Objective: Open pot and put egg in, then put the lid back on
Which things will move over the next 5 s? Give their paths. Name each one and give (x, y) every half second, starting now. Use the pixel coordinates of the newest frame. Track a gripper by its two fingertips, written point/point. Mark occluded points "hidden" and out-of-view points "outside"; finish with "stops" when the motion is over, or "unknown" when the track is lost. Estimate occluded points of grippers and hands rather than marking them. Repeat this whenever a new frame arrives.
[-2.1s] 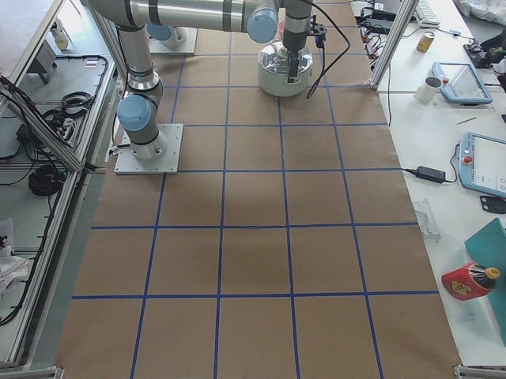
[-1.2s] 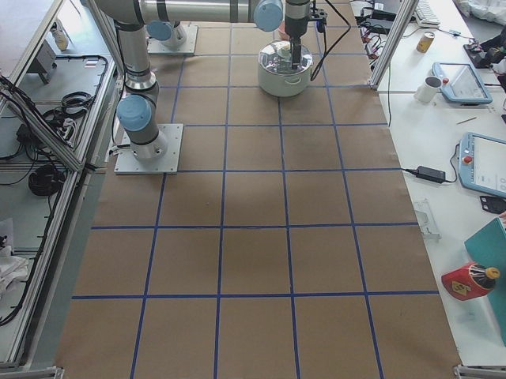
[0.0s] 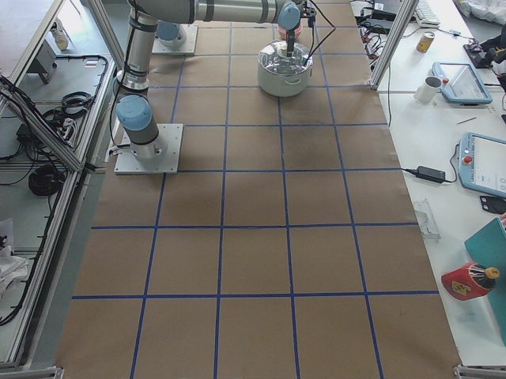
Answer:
glass pot lid: (285, 58) (285, 56) (284, 53) (289, 59) (296, 68) (299, 80) (300, 87) (299, 90) stops
black robot gripper: (289, 57)/(289, 51) (288, 54)/(288, 49) (287, 51)/(287, 46) (292, 56)/(292, 52) (299, 65)/(299, 60) (302, 77)/(302, 72) (303, 84)/(303, 79) (302, 86)/(302, 81) stops

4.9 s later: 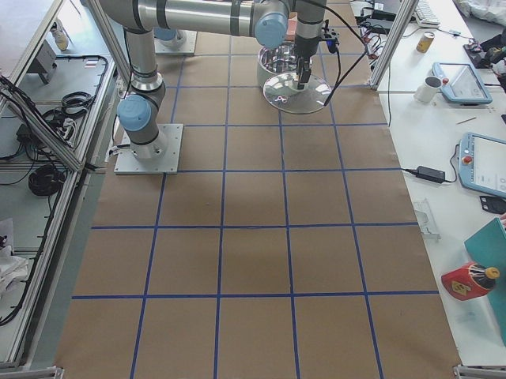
glass pot lid: (297, 93) (295, 92) (293, 90) (292, 88) (291, 85) (290, 72) (288, 58) (286, 55) stops
black robot gripper: (300, 89)/(300, 84) (299, 88)/(298, 83) (297, 87)/(296, 82) (295, 85)/(294, 80) (295, 82)/(294, 77) (294, 69)/(293, 64) (292, 56)/(290, 52) (290, 53)/(288, 49) stops

